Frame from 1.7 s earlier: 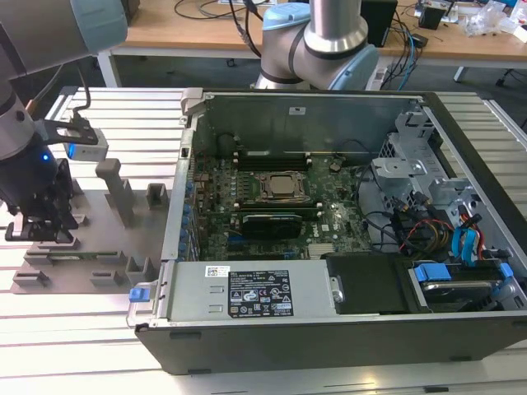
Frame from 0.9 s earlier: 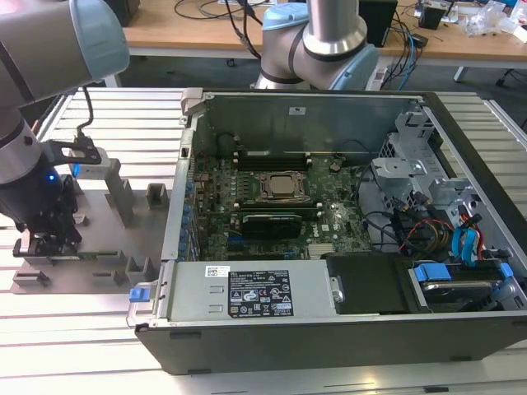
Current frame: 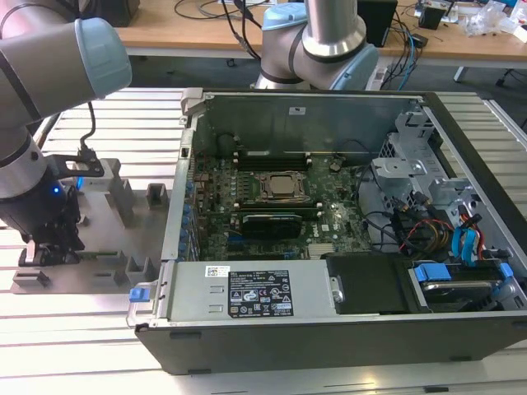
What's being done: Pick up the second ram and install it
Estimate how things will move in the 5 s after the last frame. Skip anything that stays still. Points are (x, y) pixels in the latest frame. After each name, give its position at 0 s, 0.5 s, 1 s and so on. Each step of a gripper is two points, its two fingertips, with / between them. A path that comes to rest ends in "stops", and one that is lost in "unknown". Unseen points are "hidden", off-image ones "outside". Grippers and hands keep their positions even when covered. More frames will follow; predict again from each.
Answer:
green RAM stick: (73, 256) (73, 256) (73, 256) (72, 254) (69, 250) (67, 247) (63, 242) (58, 236) (55, 231) (51, 225) (46, 219)
gripper: (79, 248)/(76, 260) (78, 253)/(77, 255) (78, 253)/(77, 254) (78, 252)/(77, 254) (74, 247)/(73, 249) (71, 243)/(71, 245) (69, 239)/(68, 241) (65, 234)/(64, 236) (61, 228)/(60, 230) (57, 222)/(56, 224) (52, 216)/(51, 218)

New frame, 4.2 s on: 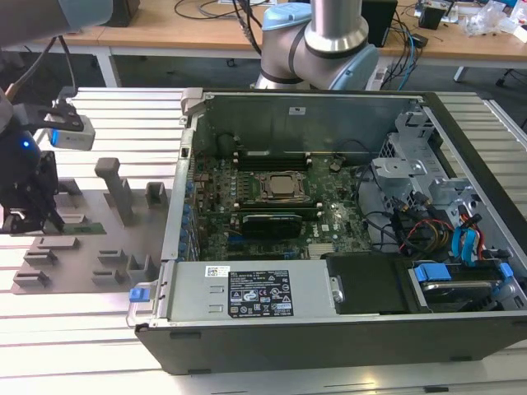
green RAM stick: (54, 229) (49, 223) (44, 216) (39, 209) (34, 202) (29, 194) (24, 188) (21, 184) (18, 179) (14, 173) (9, 166)
gripper: (59, 225)/(58, 227) (54, 219)/(54, 221) (51, 214)/(50, 216) (46, 207)/(46, 209) (41, 199)/(40, 201) (35, 191)/(34, 193) (29, 183)/(28, 185) (26, 178)/(25, 180) (24, 175)/(23, 177) (21, 170)/(19, 172) (14, 160)/(12, 163)

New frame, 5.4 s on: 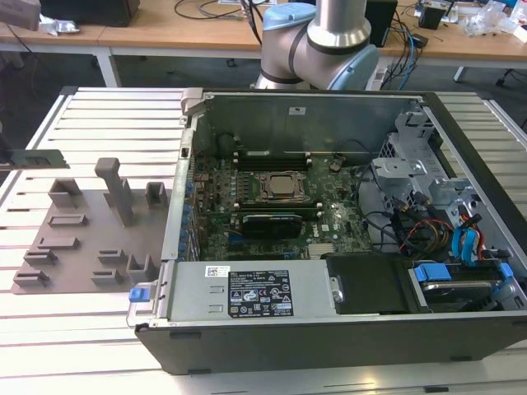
green RAM stick: (4, 160) (1, 152) (0, 141) (0, 128) (0, 118) (0, 113) (0, 114) (54, 116) (94, 117) (126, 117) (161, 117)
gripper: (10, 156)/(9, 158) (5, 148)/(4, 150) outside outside outside outside (8, 110)/(7, 112) (63, 112)/(62, 115) (108, 113)/(107, 115) (141, 114)/(140, 116) (169, 114)/(168, 116)

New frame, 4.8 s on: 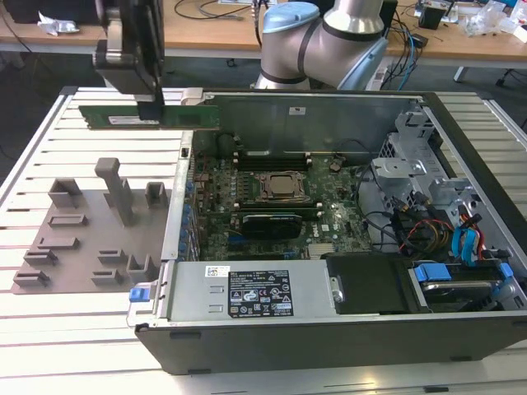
green RAM stick: (151, 117) (178, 116) (203, 113) (226, 109) (250, 115) (273, 122) (293, 130) (306, 137) (306, 140) stops
gripper: (157, 114)/(157, 116) (184, 113)/(184, 115) (209, 110)/(209, 112) (234, 106)/(234, 108) (267, 111)/(267, 113) (284, 120)/(284, 122) (292, 126)/(292, 127) (309, 135)/(309, 137) stops

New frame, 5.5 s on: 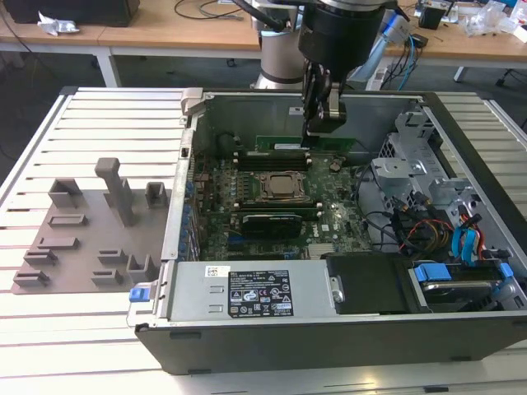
green RAM stick: (305, 145) (304, 148) (304, 151) (303, 154) (302, 157) (301, 160) (301, 163) (300, 166) (299, 171) (298, 175) (298, 177)
gripper: (307, 142)/(307, 144) (306, 146)/(307, 147) (306, 149)/(306, 151) (305, 153)/(305, 155) (305, 155)/(305, 156) (304, 157)/(304, 159) (304, 160)/(304, 162) (303, 164)/(303, 165) (302, 168)/(302, 170) (301, 172)/(301, 174) (300, 176)/(301, 177)

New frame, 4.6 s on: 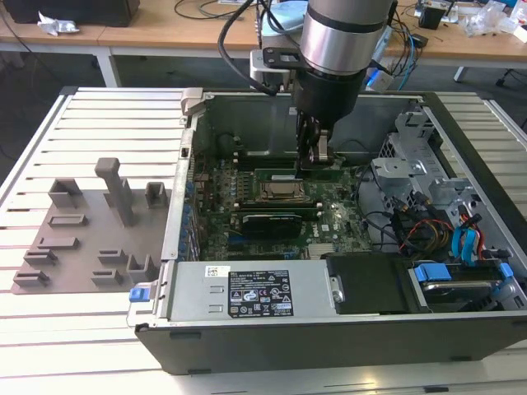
green RAM stick: (298, 176) (298, 177) (297, 178) (296, 179) (295, 177) (294, 177) (293, 178) (292, 178) (290, 182) (288, 185) (285, 189)
gripper: (301, 173)/(301, 175) (300, 176)/(301, 177) (299, 176)/(300, 178) (298, 176)/(299, 178) (297, 174)/(297, 176) (295, 175)/(296, 177) (294, 176)/(294, 177) (293, 176)/(293, 178) (292, 176)/(292, 178) stops

